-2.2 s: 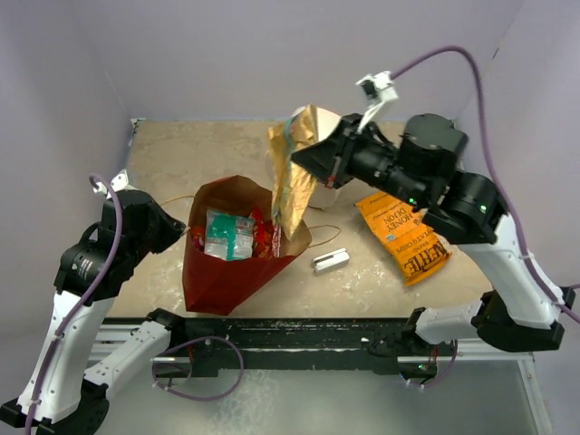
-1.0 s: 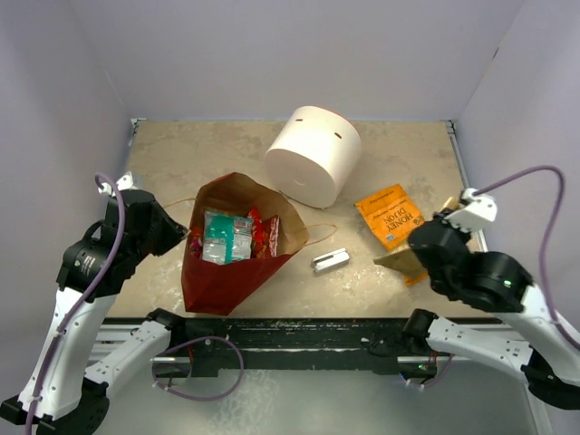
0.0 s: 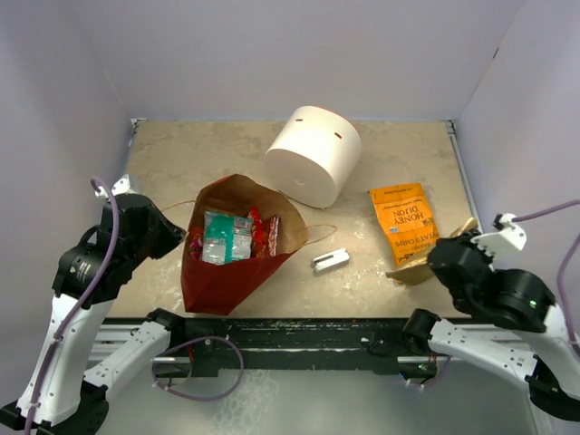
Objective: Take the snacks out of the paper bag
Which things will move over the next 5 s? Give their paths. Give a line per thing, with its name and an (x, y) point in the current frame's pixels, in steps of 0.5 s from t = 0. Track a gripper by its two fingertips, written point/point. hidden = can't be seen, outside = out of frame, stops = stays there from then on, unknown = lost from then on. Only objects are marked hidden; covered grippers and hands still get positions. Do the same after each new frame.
red paper bag: (237, 242) (236, 243) (236, 243) (237, 244) (237, 244) (238, 245) (238, 245) (238, 244) (232, 235) (221, 219) (225, 239)
gold chip bag: (430, 258) (415, 258) (413, 249) (414, 241) (411, 229) stops
red Doritos bag: (268, 237) (268, 237) (269, 237) (270, 237) (271, 237) (272, 237) (273, 237) (273, 237) (269, 235) (257, 238) (248, 261)
teal snack packet: (227, 238) (227, 238) (228, 238) (228, 237) (230, 236) (231, 235) (231, 235) (231, 234) (230, 224) (227, 213) (225, 234)
small red snack packet: (256, 230) (256, 230) (257, 230) (257, 230) (258, 230) (259, 230) (260, 230) (260, 230) (258, 227) (249, 227) (246, 247)
orange Fox's candy packet: (198, 242) (198, 242) (199, 242) (199, 241) (200, 240) (201, 239) (201, 238) (201, 237) (203, 224) (204, 202) (209, 220)
robot's left gripper: (185, 231)/(185, 231) (183, 231)/(183, 231) (179, 229)/(179, 229) (184, 229)/(184, 229) (185, 226)/(185, 226) (181, 226)/(181, 226) (183, 218)/(183, 218) (184, 209)/(184, 209) (180, 173)/(180, 173) (193, 160)/(193, 160) (196, 200)/(196, 200)
robot's right gripper: (439, 238)/(439, 238) (425, 227)/(425, 227) (424, 207)/(424, 207) (413, 200)/(414, 200) (399, 186)/(409, 198) (384, 157)/(413, 169) (308, 227)/(334, 230) (316, 232)/(318, 232) (306, 220)/(306, 220) (274, 231)/(274, 231) (298, 254)/(308, 248)

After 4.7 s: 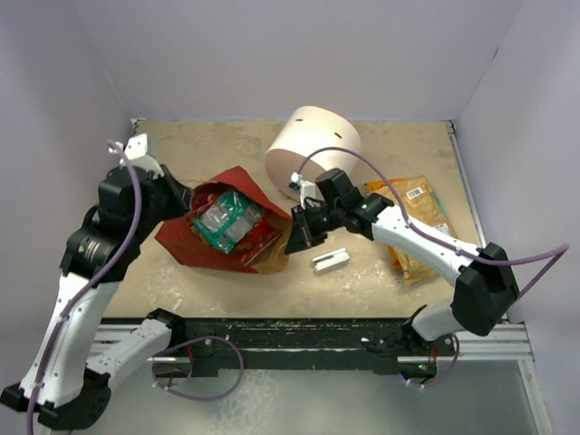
red paper bag: (227, 225) (223, 252) stops
red Doritos bag: (256, 243) (241, 278) (240, 279) (239, 279) (237, 279) (237, 277) (239, 270) (244, 267) (264, 256) (324, 188) hidden
teal snack packet: (227, 219) (223, 247) (227, 245) (228, 246) (227, 248) (224, 248) (222, 246) (228, 249) stops
small red snack packet: (246, 234) (245, 259) (245, 260) (245, 261) (245, 261) (243, 261) (245, 260) (248, 258) (251, 257) stops
orange Fox's candy packet: (205, 206) (212, 234) (215, 233) (216, 233) hidden hidden hidden (217, 236) stops
robot's left gripper: (191, 189)/(191, 189) (203, 201)/(203, 201) (214, 196)/(214, 196) (219, 200)/(219, 200) (223, 206)/(223, 206) (215, 206)/(215, 206) (210, 204)/(210, 204) (212, 198)/(212, 198) stops
robot's right gripper: (285, 252)/(286, 252) (293, 245)/(305, 231) (269, 310)/(261, 283) (260, 303)/(248, 283) (246, 287)/(240, 276) (238, 280)/(238, 279) (238, 257)/(238, 257) (249, 249)/(249, 249) (280, 232)/(280, 232) (345, 165)/(345, 165) (409, 162)/(409, 162)

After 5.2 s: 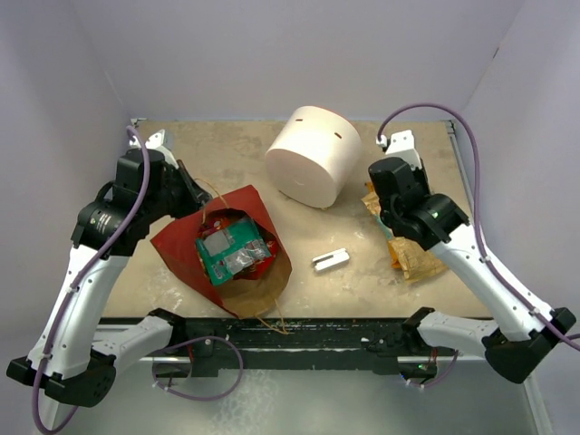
red Doritos bag: hidden (424, 226) (421, 225) (419, 222) (418, 220) (420, 219) (417, 220) (413, 222) (411, 227) (413, 224) (416, 220)
robot's right gripper: (424, 182)/(424, 182) (434, 193)/(434, 193) (415, 194)/(416, 194) (411, 195)/(413, 198) (419, 172)/(447, 193) (435, 179)/(460, 199) (421, 209)/(443, 233) (422, 204)/(442, 230) (361, 200)/(389, 211) (350, 200)/(376, 211) (351, 182)/(379, 191)

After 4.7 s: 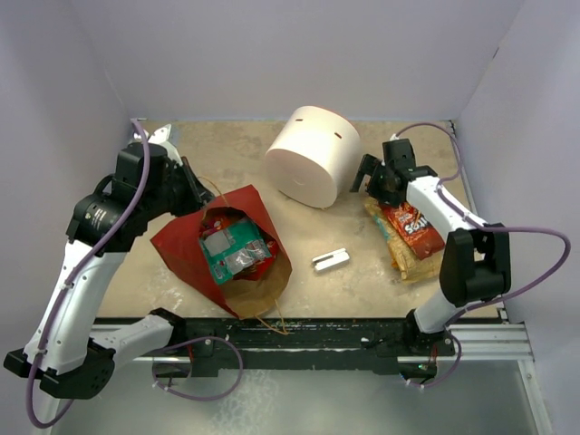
teal snack packet: (233, 250) (233, 250) (234, 250) (237, 249) (239, 248) (238, 247) (233, 249) (232, 243) (233, 248) (249, 241) (334, 176)
robot's left gripper: (213, 195)/(213, 195) (210, 196)/(210, 196) (212, 196)/(212, 196) (216, 200)/(216, 200) (216, 208)/(216, 208) (215, 209)/(215, 209) (213, 213)/(213, 213) (213, 209)/(213, 209) (211, 204)/(211, 204) (210, 199)/(210, 199) (210, 197)/(210, 197)
robot's right gripper: (352, 190)/(379, 201) (330, 186)/(358, 180) (254, 293)/(254, 253) (250, 280)/(251, 250) (253, 275)/(250, 245) (248, 280)/(241, 252) (237, 270)/(235, 241) (237, 248)/(237, 240) (244, 260)/(243, 256) (262, 246)/(263, 241) (340, 178)/(345, 176)

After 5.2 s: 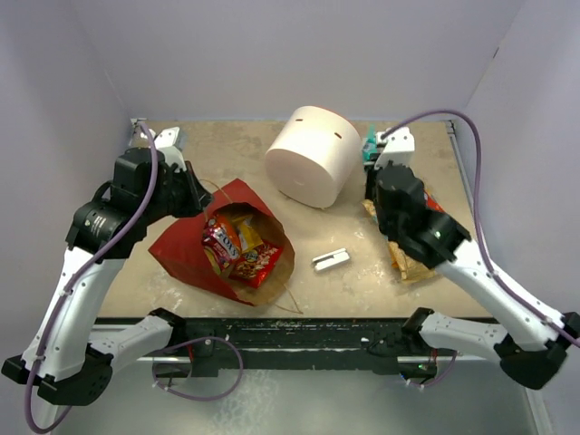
teal snack packet: (372, 148) (414, 194) (402, 208) (402, 212) stops
small red snack packet: (256, 264) (256, 264) (256, 264) (256, 264) (256, 264) (256, 264) (256, 264) (256, 264) (256, 259) (265, 256) (302, 206)
orange Fox's candy packet: (222, 242) (223, 243) (223, 243) (223, 243) (223, 243) (223, 243) (223, 243) (223, 243) (224, 243) (237, 244) (242, 248)
robot's right gripper: (374, 166)/(379, 166) (425, 201)/(430, 201) (404, 212)/(408, 211) (383, 214)/(407, 208) (357, 198)/(384, 185) (279, 268)/(281, 236) (262, 294)/(255, 267) (258, 287)/(251, 264) (248, 258)/(248, 256) (263, 257)/(263, 257) (310, 205)/(310, 205)

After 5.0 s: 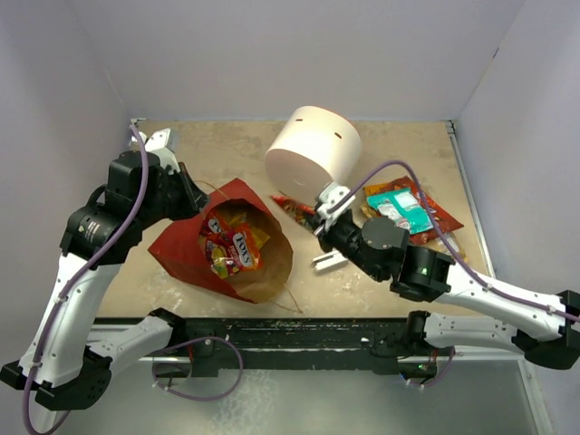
small red snack packet: (296, 211) (349, 167) hidden (404, 217) stops
robot's left gripper: (209, 197)/(209, 197) (215, 196)/(215, 196) (226, 195)/(226, 195) (225, 196)/(225, 196) (223, 199)/(223, 199) (222, 201)/(222, 201) (221, 204)/(221, 204) (221, 211)/(221, 211) (219, 211)/(219, 211) stops
robot's right gripper: (303, 211)/(303, 211) (401, 186)/(401, 186) (417, 203)/(417, 203) (391, 212)/(397, 211) (374, 206)/(404, 201) (320, 217)/(344, 209) (256, 275)/(264, 245) (239, 282)/(231, 253) (233, 282)/(221, 255) (221, 265)/(217, 254) (219, 253)/(218, 252)

